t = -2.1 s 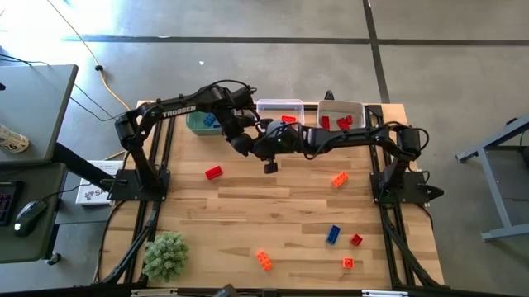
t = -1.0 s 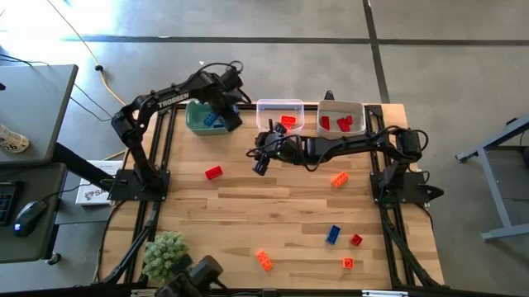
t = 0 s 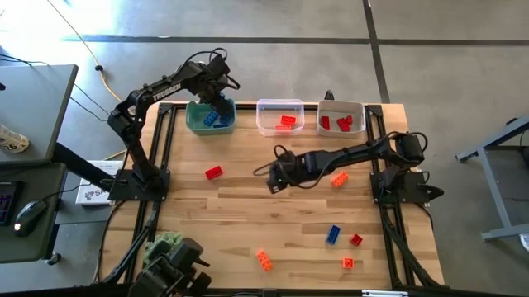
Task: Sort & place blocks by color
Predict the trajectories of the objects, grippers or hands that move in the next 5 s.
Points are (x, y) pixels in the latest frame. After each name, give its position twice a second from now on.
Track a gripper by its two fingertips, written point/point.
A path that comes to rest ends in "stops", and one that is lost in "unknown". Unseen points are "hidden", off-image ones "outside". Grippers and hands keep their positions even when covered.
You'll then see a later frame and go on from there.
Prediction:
robot's right gripper: (278, 181)/(287, 177) (307, 180)/(318, 180) (333, 180)/(343, 181) (343, 186)/(354, 187) (346, 219)/(357, 217) (343, 244)/(354, 241) (352, 262)/(355, 250) (350, 269)/(349, 257) (348, 272)/(346, 259) (347, 270)/(347, 260) (340, 270)/(340, 263)

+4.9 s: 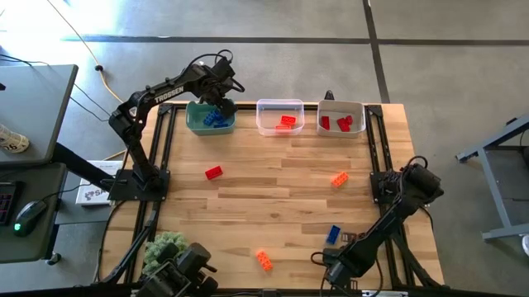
small square orange brick: hidden hidden hidden hidden hidden (283, 108) (280, 111) (278, 116) (275, 120) stops
robot's left gripper: (218, 102)/(224, 108) (221, 104)/(226, 110) (228, 111)/(233, 117) (226, 114)/(231, 120) (216, 121)/(222, 127) (213, 128)/(218, 135) (211, 128)/(216, 135) (207, 123)/(214, 131) (206, 130)/(214, 138) (208, 149)/(214, 158) (204, 164)/(210, 174)
robot's right gripper: (345, 268)/(345, 262) (318, 266)/(320, 260) (289, 214)/(291, 209) (284, 168)/(285, 163) (282, 140)/(283, 135) (282, 112)/(283, 107) (283, 117)/(286, 109) (284, 116)/(287, 106) (287, 119)/(290, 109) (289, 122)/(293, 113) (282, 121)/(286, 111)

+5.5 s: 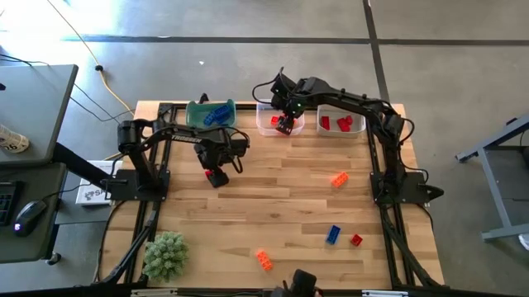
long red brick: (214, 172) (214, 172) (214, 172) (223, 179) (232, 172) (242, 162) (249, 145) (251, 131) (251, 121) (249, 116) (249, 116)
robot's left gripper: (206, 169)/(211, 179) (208, 170)/(212, 180) (209, 174)/(211, 178) (219, 183)/(220, 187) (230, 175)/(230, 179) (242, 163)/(242, 169) (252, 145)/(251, 150) (253, 131)/(253, 137) (254, 123)/(254, 129) (255, 119)/(255, 125) (255, 118)/(255, 125)
robot's right gripper: (282, 124)/(286, 114) (282, 126)/(286, 117) (284, 142)/(288, 133) (273, 153)/(275, 142) (276, 154)/(279, 142) (272, 156)/(276, 143) (261, 145)/(263, 132) (257, 130)/(257, 118) (252, 124)/(252, 111) (247, 121)/(247, 109) (247, 122)/(247, 115)

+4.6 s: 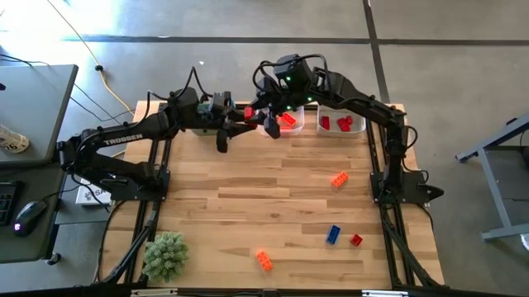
long red brick: (249, 116) (250, 116) (276, 120) (301, 118) (326, 114) (335, 119) hidden hidden (330, 120) stops
robot's left gripper: (255, 119)/(255, 125) (255, 118)/(255, 126) (246, 116)/(250, 126) (243, 119)/(247, 129) (239, 119)/(244, 129) stops
robot's right gripper: (246, 121)/(246, 111) (247, 121)/(247, 115) (272, 116)/(273, 109) (295, 115)/(298, 110) (323, 109)/(327, 106) (336, 115)/(341, 112) (333, 121)/(342, 116) (330, 141)/(337, 134) (345, 174)/(347, 164) (346, 182)/(344, 171) (343, 186)/(339, 175)

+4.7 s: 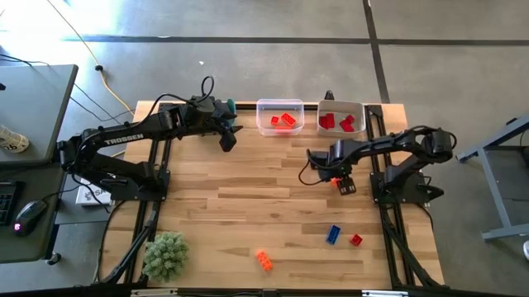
long orange brick: (340, 179) (340, 179) (315, 161) (297, 141) (291, 124) (286, 115) (280, 117) stops
robot's left gripper: (237, 117)/(242, 126) (237, 117)/(242, 126) (237, 117)/(242, 126) (237, 117)/(243, 126) (237, 117)/(243, 126) (237, 117)/(243, 126) (238, 118)/(243, 127) (240, 126)/(244, 135) (247, 165)/(246, 177) (259, 197)/(254, 211) (262, 231)/(256, 243)
robot's right gripper: (343, 183)/(340, 172) (342, 184)/(339, 175) (321, 174)/(321, 169) (283, 124)/(285, 119) (283, 111)/(287, 108) (286, 119)/(291, 115) (280, 128)/(288, 123) (280, 161)/(287, 155) (288, 165)/(297, 159) stops

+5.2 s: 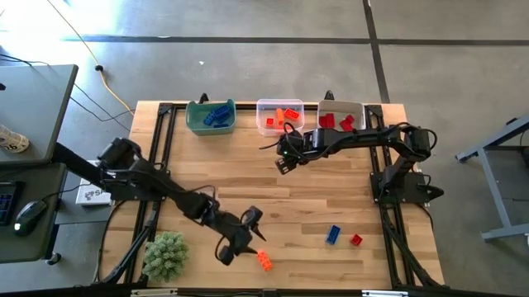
long orange brick: (264, 260) (264, 260) (264, 260) (264, 261) (266, 263) (269, 263) (269, 261) (272, 241) (277, 194) (279, 149) (276, 123)
robot's left gripper: (265, 241)/(258, 253) (267, 252)/(259, 262) (266, 255)/(258, 264) (267, 251)/(259, 259) (270, 256)/(261, 264) (270, 256)/(261, 264) (267, 257)/(263, 262) (269, 237)/(266, 242) (275, 192)/(273, 198) (272, 137)/(272, 142) (272, 116)/(273, 122)
robot's right gripper: (288, 162)/(296, 157) (287, 162)/(296, 157) (286, 161)/(295, 156) (284, 160)/(293, 156) (284, 160)/(293, 156) (284, 160)/(293, 156) (284, 160)/(293, 156) (285, 153)/(294, 149) (296, 141)/(306, 138) (308, 161)/(318, 159) (309, 186)/(321, 187)

